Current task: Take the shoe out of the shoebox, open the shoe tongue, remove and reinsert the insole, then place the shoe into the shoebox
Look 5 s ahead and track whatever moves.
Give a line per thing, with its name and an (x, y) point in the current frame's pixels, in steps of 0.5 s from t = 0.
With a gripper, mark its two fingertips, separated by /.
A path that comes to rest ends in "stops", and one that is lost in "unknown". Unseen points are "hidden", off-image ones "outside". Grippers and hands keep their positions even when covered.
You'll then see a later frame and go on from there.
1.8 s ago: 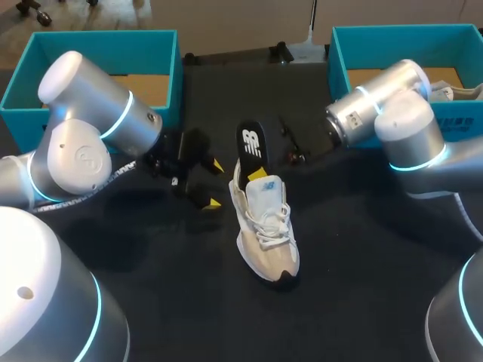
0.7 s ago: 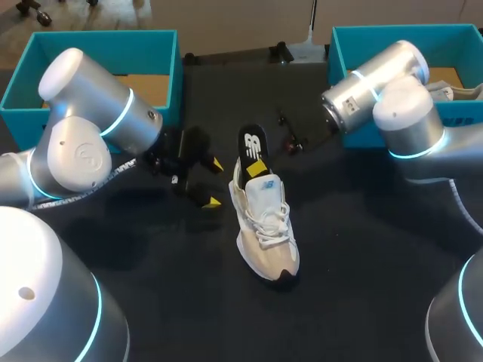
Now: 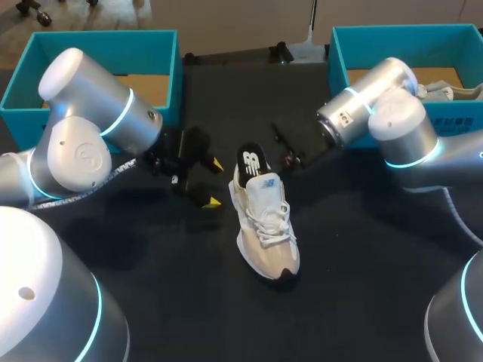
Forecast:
black insole with white logo: (261, 204) (261, 204) (261, 204) (263, 214) (264, 216) (264, 218) stops
robot's left gripper: (219, 173)/(217, 204) (219, 172)/(217, 202) (220, 167)/(217, 196) stops
robot's right gripper: (250, 191)/(250, 192) (247, 182)/(248, 182) (249, 176)/(249, 176) (249, 188)/(249, 189) (249, 188)/(250, 189) (249, 183)/(250, 183) (251, 193)/(251, 193) (247, 189)/(249, 190) (242, 183)/(244, 184) (234, 164)/(236, 162) (227, 138)/(229, 134)

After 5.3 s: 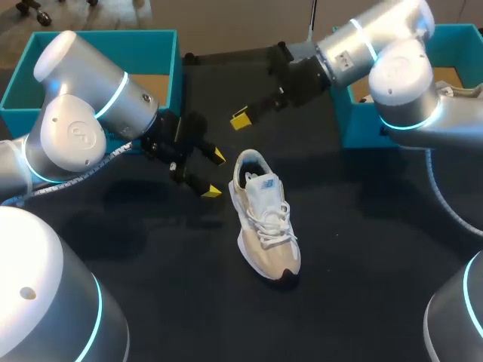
robot's left gripper: (221, 164)/(218, 193) (221, 164)/(218, 193) (221, 164)/(218, 193) (221, 164)/(218, 193) (205, 141)/(197, 170) (180, 125)/(173, 154) (162, 111)/(155, 141) (158, 110)/(150, 139) stops
robot's right gripper: (233, 126)/(236, 121) (256, 116)/(262, 113) (271, 118)/(271, 118) (271, 117)/(271, 117) (272, 123)/(272, 123) (263, 145)/(263, 145) (256, 169)/(256, 169) (254, 187)/(254, 187) (255, 197)/(255, 197) (253, 191)/(253, 191) (252, 186)/(252, 186)

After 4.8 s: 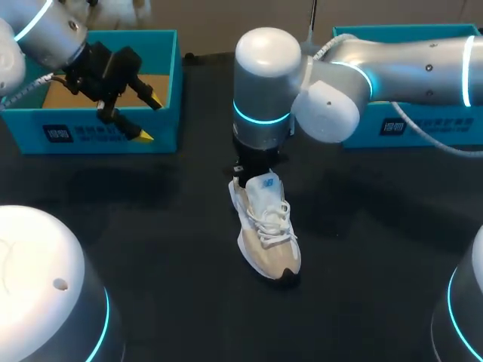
robot's right gripper: (253, 190)/(253, 190) (251, 187)/(251, 187) (263, 190)/(263, 190) (261, 190)/(264, 189) (247, 196)/(277, 187) (246, 201)/(282, 191) (242, 199)/(280, 189) (251, 201)/(280, 193) (263, 194)/(270, 192) (259, 190)/(270, 187) (259, 189)/(270, 185)

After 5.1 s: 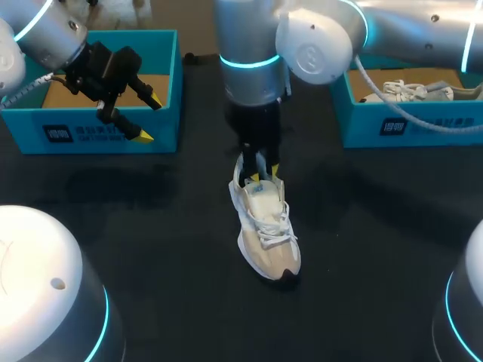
beige and white sneaker: (266, 216) (266, 216) (266, 216) (266, 216) (266, 216) (266, 216) (264, 204) (261, 187) (259, 171) (273, 147) (285, 127)
robot's right gripper: (258, 184)/(269, 179) (244, 161)/(262, 139) (243, 167)/(256, 133) (247, 168)/(246, 135) (254, 172)/(249, 142) (253, 175)/(249, 154) (253, 168)/(252, 163) (251, 161)/(251, 157) (252, 131)/(252, 127) (263, 101)/(263, 96) (280, 73)/(280, 67)

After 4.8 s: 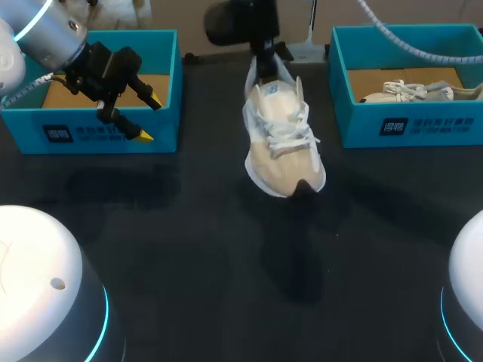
beige and white sneaker: (281, 130) (291, 122) (288, 118) (336, 97) (386, 81) (407, 73) (410, 71) (432, 60) (452, 51) (460, 43) (467, 40)
robot's right gripper: (271, 81)/(271, 76) (280, 71)/(280, 66) (281, 70)/(281, 65) (323, 49)/(323, 45) (368, 38)/(367, 33) (384, 32)/(383, 28) (384, 32)/(383, 28) (394, 27)/(393, 22) (434, 16)/(433, 12) (448, 4)/outside outside

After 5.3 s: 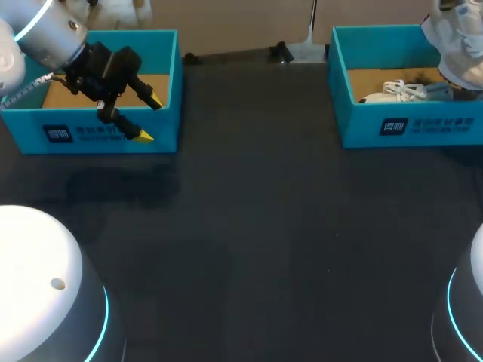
beige and white sneaker: (468, 41) (451, 38) (437, 33) (427, 26) (422, 24) (421, 25) (419, 26) (417, 41) (415, 56) (413, 62) (412, 66)
robot's right gripper: (448, 1)/outside outside outside outside outside outside (480, 22)/outside (475, 44)/(480, 43) (471, 53)/(476, 53) (467, 66)/(472, 65) (463, 69)/(469, 69)

